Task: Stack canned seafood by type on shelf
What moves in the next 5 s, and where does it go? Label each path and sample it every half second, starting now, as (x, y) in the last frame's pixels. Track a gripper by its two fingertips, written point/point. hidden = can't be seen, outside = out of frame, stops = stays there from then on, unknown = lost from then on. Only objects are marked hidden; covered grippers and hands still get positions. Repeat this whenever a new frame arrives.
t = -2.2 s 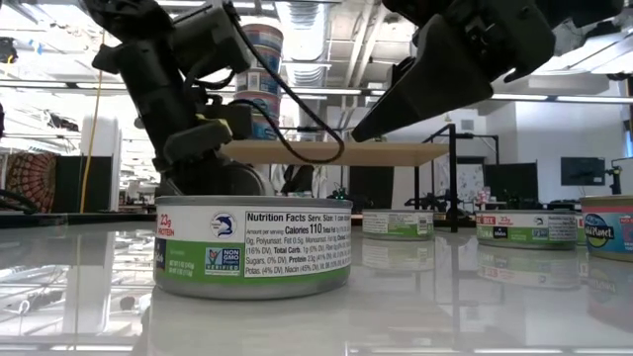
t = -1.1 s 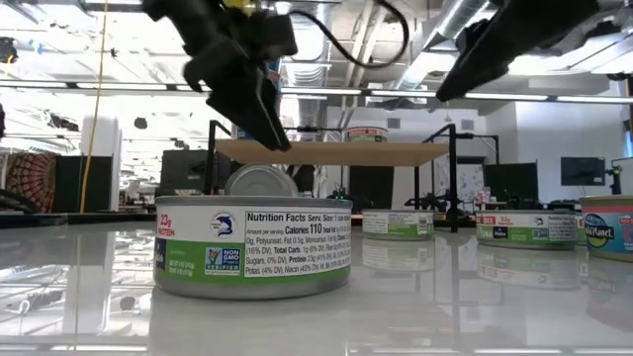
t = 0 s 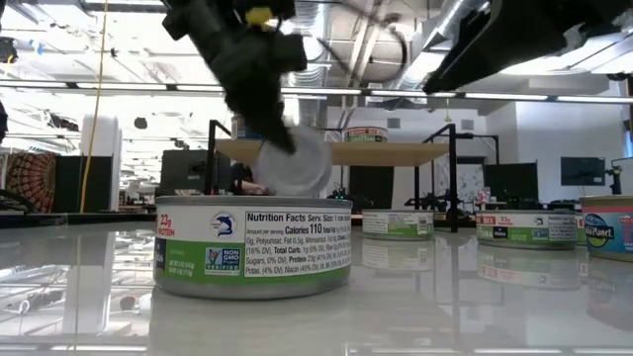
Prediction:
green and white tuna can: (294, 163) hidden hidden hidden (360, 0) (359, 2) (358, 3) (363, 8) (373, 37) (377, 87) (375, 111)
robot's left gripper: (293, 154)/(292, 150) (336, 42)/(339, 23) outside outside outside outside outside (338, 3)/outside outside (357, 5)/outside (393, 20)/(383, 13)
robot's right gripper: (441, 87)/(424, 90) (425, 26)/outside (403, 12)/outside outside outside outside/(382, 4) outside/(366, 2) outside/(366, 1) (377, 23)/(381, 41) (379, 81)/(385, 96) (371, 99)/(377, 113)

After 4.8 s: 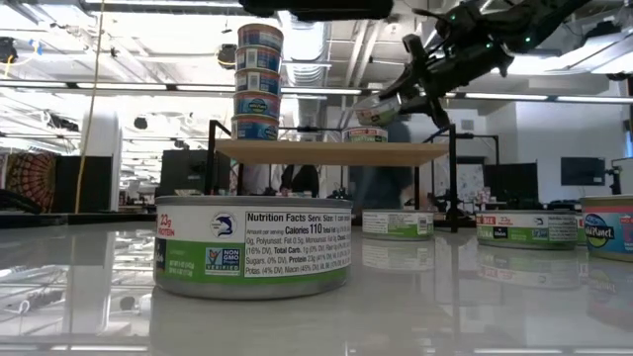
green and white tuna can: (377, 110) (372, 112) (370, 114) (371, 114) (370, 116) stops
robot's left gripper: (391, 12)/(380, 3) (375, 12)/(369, 6) outside outside outside outside outside outside (290, 72)/(295, 50) (291, 117)/(292, 114) (315, 104)/(318, 93)
robot's right gripper: (378, 99)/(384, 113) (363, 107)/(370, 123) (365, 107)/(375, 128) (365, 103)/(375, 125) (370, 94)/(380, 116) (375, 85)/(385, 106) (404, 7)/(406, 32) outside/(439, 17) outside (360, 26)/(349, 42) (375, 52)/(363, 70)

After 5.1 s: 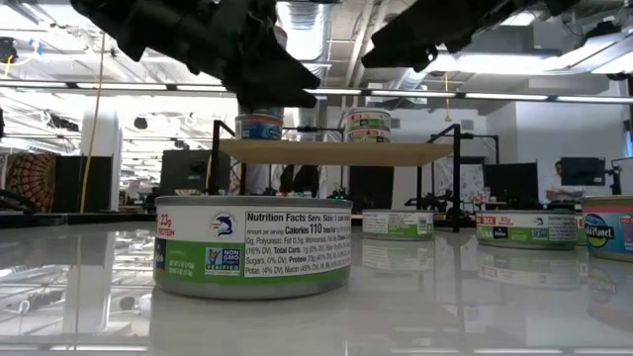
green and white tuna can: (398, 224) (398, 224) (398, 224) (398, 224) (382, 226) (367, 227) (363, 228) (367, 228) (366, 227) (367, 227) (372, 225)
robot's left gripper: (315, 102)/(318, 85) (281, 114)/(285, 89) (275, 162)/(279, 138) (261, 155)/(269, 149) (254, 157)/(262, 151) (280, 171)/(297, 163) (317, 190)/(336, 184) (316, 233)/(336, 227) (320, 188)/(330, 183) (320, 220)/(331, 217) (297, 245)/(307, 244)
robot's right gripper: (372, 43)/(361, 62) (427, 61)/(398, 84) (412, 132)/(405, 134) (404, 216)/(411, 208) (367, 218)/(367, 210) (385, 151)/(386, 150) (425, 147)/(420, 149) (416, 152)/(409, 153) (417, 150)/(412, 153) (409, 142)/(405, 146) (412, 141)/(405, 145)

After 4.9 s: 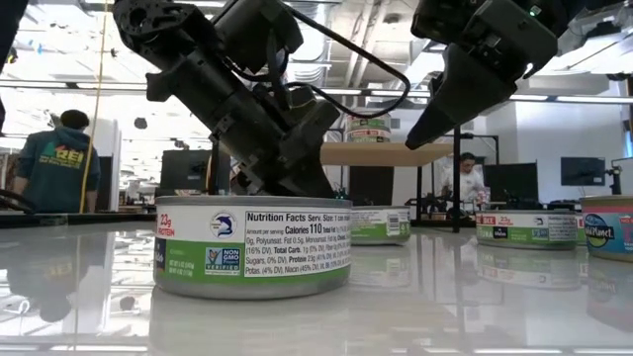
green and white tuna can: (373, 225) (371, 222) (365, 204) (359, 217) (363, 224) (366, 225) (374, 227) (383, 229) (390, 230) (394, 215) (399, 201)
robot's left gripper: (298, 243)/(308, 243) (286, 252)/(295, 253) (276, 257)/(285, 259) (252, 233)/(258, 235) (277, 175)/(284, 176) (275, 169)/(282, 171) (274, 171)/(281, 173) (275, 175)/(281, 176) (261, 119)/(267, 116) (284, 97)/(285, 96) (304, 91)/(307, 88)
robot's right gripper: (412, 143)/(407, 148) (418, 148)/(405, 146) (413, 148)/(400, 145) (401, 141)/(392, 139) (388, 164)/(389, 158) (373, 221)/(374, 207) (398, 219)/(386, 203) (403, 185)/(403, 186) (405, 216)/(405, 217) (399, 241)/(399, 241) (404, 248)/(405, 248)

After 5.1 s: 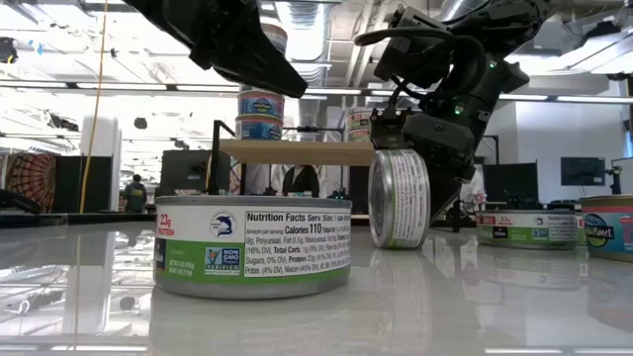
green and white tuna can: (400, 199) (402, 199) (401, 199) (401, 199) (401, 199) (401, 199) (401, 199) (400, 199) (381, 167) (358, 128) (337, 85)
robot's left gripper: (304, 94)/(306, 91) (305, 95)/(308, 89) (299, 103)/(301, 101) (258, 38)/(245, 24) (215, 53)/(198, 38) (188, 91)/(165, 76) (189, 84)/(167, 68) (182, 68)/(158, 51) (173, 76)/(148, 58) (153, 68)/(122, 48) (100, 14)/outside
robot's right gripper: (404, 247)/(404, 247) (407, 185)/(406, 186) (434, 97)/(415, 119) (363, 102)/(391, 124) (341, 122)/(391, 134) (359, 124)/(423, 131) (361, 155)/(425, 155) (365, 197)/(417, 190) (377, 196)/(402, 192) (348, 155)/(362, 149) (330, 88)/(334, 74)

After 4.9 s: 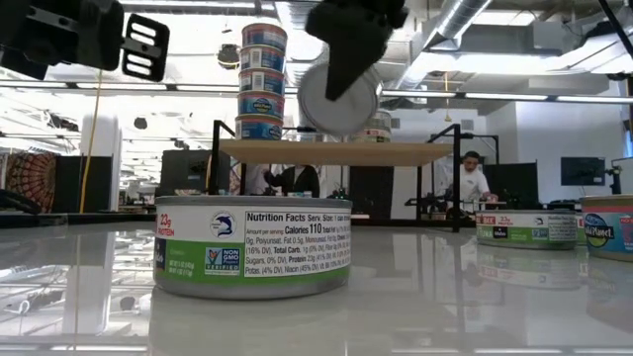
green and white tuna can: (339, 96) (329, 44) (353, 4) (367, 17) (372, 32) (340, 55) (353, 79) (361, 84) (369, 91) (371, 95) (370, 97)
robot's left gripper: (84, 10)/outside (179, 69)/(154, 61) (208, 57)/(188, 48) (229, 31)/(217, 19) (233, 34)/(224, 23) (235, 42)/(226, 32) (230, 68)/(221, 59) (228, 76)/(219, 67) (231, 61)/(223, 52) (231, 57)/(222, 49) (230, 55)/(221, 46)
robot's right gripper: (333, 96)/(339, 84) (324, 51)/(324, 31) (350, 0)/outside outside (367, 44)/(364, 32) (341, 61)/(340, 51) (351, 80)/(349, 71) (364, 85)/(359, 77) (373, 90)/(372, 81) (370, 102)/(369, 91) (369, 108)/(369, 97)

